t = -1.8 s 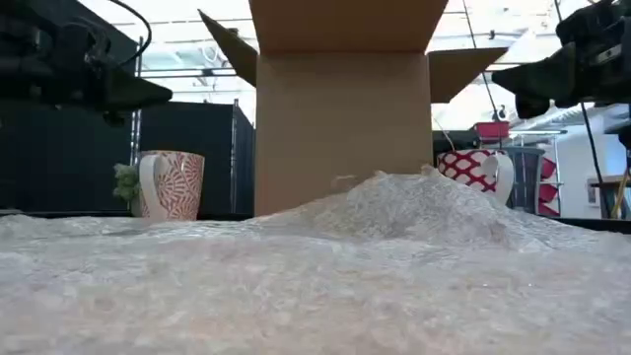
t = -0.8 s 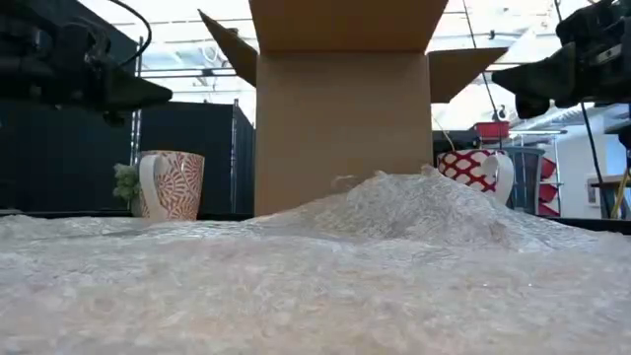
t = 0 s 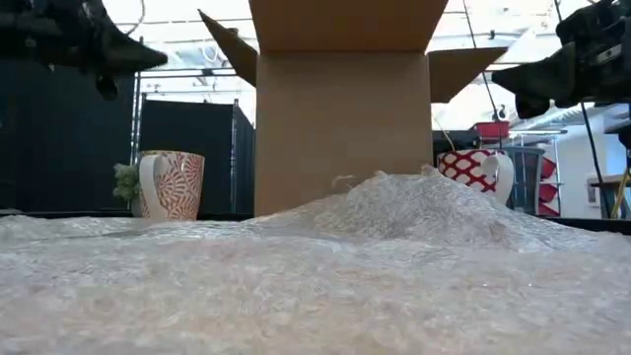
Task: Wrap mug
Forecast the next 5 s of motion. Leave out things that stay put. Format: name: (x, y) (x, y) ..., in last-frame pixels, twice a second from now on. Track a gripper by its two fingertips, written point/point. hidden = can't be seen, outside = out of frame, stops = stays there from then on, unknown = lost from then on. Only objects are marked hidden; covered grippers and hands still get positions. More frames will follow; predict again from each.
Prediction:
orange floral mug: (172, 186) (172, 186) (172, 186) (172, 186) (169, 180) (167, 173) (161, 151) (143, 99) (147, 157) (162, 171) (166, 172)
left gripper: (168, 57)/(165, 62) (153, 79)/(155, 79) (139, 101)/(145, 96) (124, 122)/(135, 112) (137, 137)/(145, 129) (149, 152)/(154, 145) (155, 145)/(159, 141) (143, 82)/(149, 87) (153, 140)/(162, 138) (173, 149)/(180, 147) (181, 141)/(188, 141)

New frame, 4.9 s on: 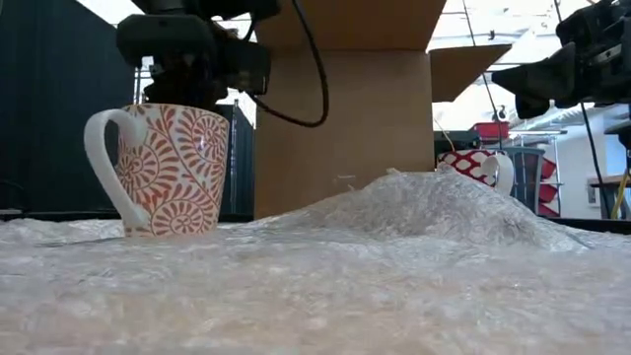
bubble wrap sheet: (326, 277) (326, 277) (326, 277) (326, 277) (326, 277) (329, 275) (342, 263) (352, 255) (354, 252) (346, 250) (318, 249)
left gripper: (180, 141)/(187, 141) (181, 141)/(188, 141) (176, 143)/(184, 143) (176, 143)/(184, 143) (172, 141)/(181, 141) (172, 140)/(181, 140) (174, 139)/(183, 139) (176, 138)/(185, 138) (177, 138)/(186, 138) (179, 136)/(189, 136) (194, 108)/(204, 103)
right gripper: (491, 74)/(493, 80) (490, 48)/(492, 54) outside outside (573, 146)/(563, 135) (534, 199)/(520, 184) (538, 216)/(509, 199) (543, 225)/(506, 210) (513, 189)/(490, 183) (430, 87)/(436, 91) (334, 16)/(342, 24)

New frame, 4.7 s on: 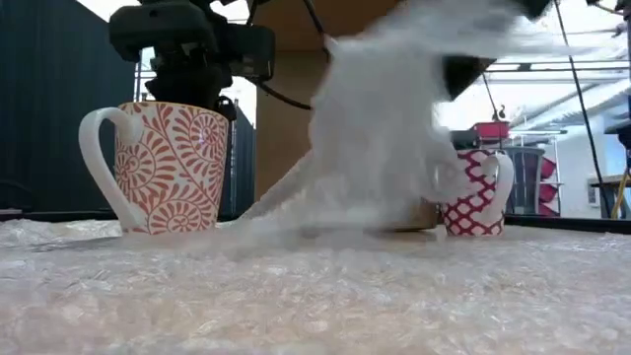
orange floral mug: (162, 171) (162, 171) (162, 171) (162, 171) (160, 171) (160, 171) (162, 171) (167, 171) (168, 171) (165, 170) (175, 171)
bubble wrap sheet: (333, 246) (309, 250) (283, 247) (276, 250) (274, 247) (273, 244) (276, 249) (281, 258) (281, 264) (279, 265) (286, 268)
left gripper: (177, 135)/(191, 135) (205, 90)/(212, 81) (167, 70)/(174, 69) (151, 69)/(163, 68) (138, 78)/(151, 73) (130, 84)/(143, 77) (139, 94)/(152, 84) (155, 107)/(168, 92) (163, 121)/(176, 104) (148, 106)/(157, 97) (138, 93)/(144, 87)
right gripper: (401, 20)/(408, 28) (290, 14)/(298, 22) (196, 56)/(206, 64) (174, 93)/(185, 98) (175, 92)/(186, 95) (201, 59)/(210, 68) (208, 82)/(218, 87) (190, 146)/(202, 135) (171, 181)/(185, 164) (168, 177)/(180, 163) (185, 181)/(194, 167)

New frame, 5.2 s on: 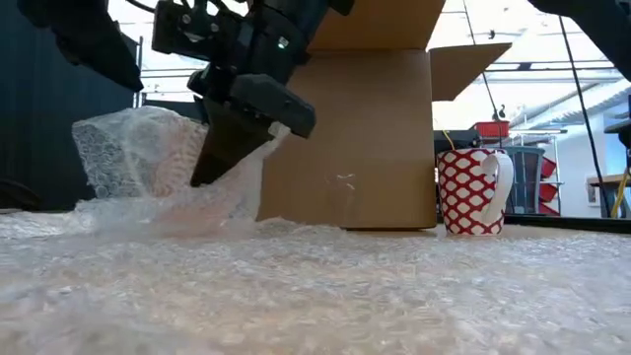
orange floral mug: (183, 172) (278, 127) (379, 155) (399, 171) (398, 171) (397, 171) (405, 172) (408, 172) (410, 172) (411, 170) (416, 167)
bubble wrap sheet: (291, 269) (304, 257) (326, 260) (333, 262) (334, 261) (335, 251) (338, 248) stops
left gripper: (138, 93)/(143, 87) (137, 93)/(142, 87) (148, 86)/(154, 79) (180, 95)/(185, 74) (261, 108)/(270, 83) (334, 104)/(348, 68) (377, 109)/(392, 80) (385, 110)/(396, 91) (385, 111)/(396, 94) (386, 111)/(397, 94) (386, 105)/(395, 90)
right gripper: (193, 185)/(202, 170) (295, 115)/(295, 104) (407, 150)/(389, 133) (433, 178)/(411, 156) (434, 185)/(412, 161) (416, 144)/(401, 125) (424, 132)/(409, 115) (434, 30)/(417, 31) (519, 66)/(490, 40) (490, 89)/(462, 70) (458, 107)/(441, 102)

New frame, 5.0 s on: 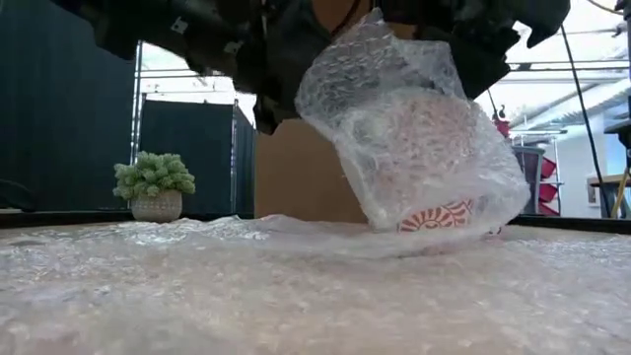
orange floral mug: (416, 167) (424, 167) (428, 169) (431, 170) (435, 169) (437, 169) stops
left gripper: (386, 105)/(395, 90) (385, 104)/(391, 69) (403, 125)/(413, 103) (406, 128)/(416, 106) stops
right gripper: (458, 107)/(441, 102) (465, 110)/(447, 104) (453, 75)/(434, 69) outside (459, 143)/(441, 118) (456, 183)/(440, 153) outside (469, 109)/(452, 106) outside outside (467, 160)/(449, 135)

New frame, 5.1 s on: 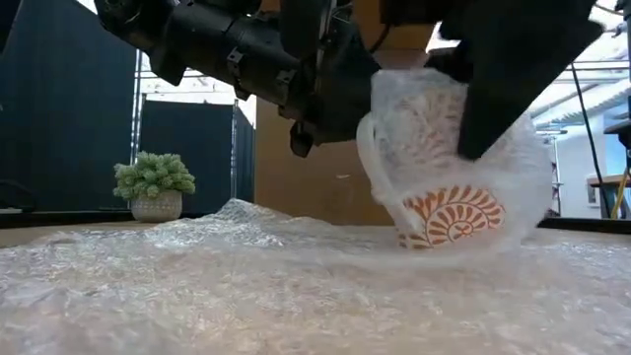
orange floral mug: (440, 168) (440, 168) (442, 169) (445, 169) (445, 169) (445, 169) (442, 168) (445, 168) (446, 168) (451, 169) (454, 170)
left gripper: (410, 127)/(420, 106) (409, 127)/(419, 106) (408, 127)/(418, 106) (410, 127)/(420, 106) (409, 127)/(419, 106) (409, 127)/(419, 106) (408, 127)/(418, 106) (411, 121)/(420, 98) (412, 124)/(421, 101) (413, 126)/(422, 102) (385, 108)/(402, 83)
right gripper: (467, 160)/(449, 135) (453, 117)/(440, 99) (434, 26)/(428, 20) (473, 128)/(459, 123) (460, 79)/(444, 71) outside (450, 168)/(448, 135) (507, 181)/(468, 137) (549, 68)/(510, 75) (544, 90)/(506, 86) (539, 125)/(505, 107)

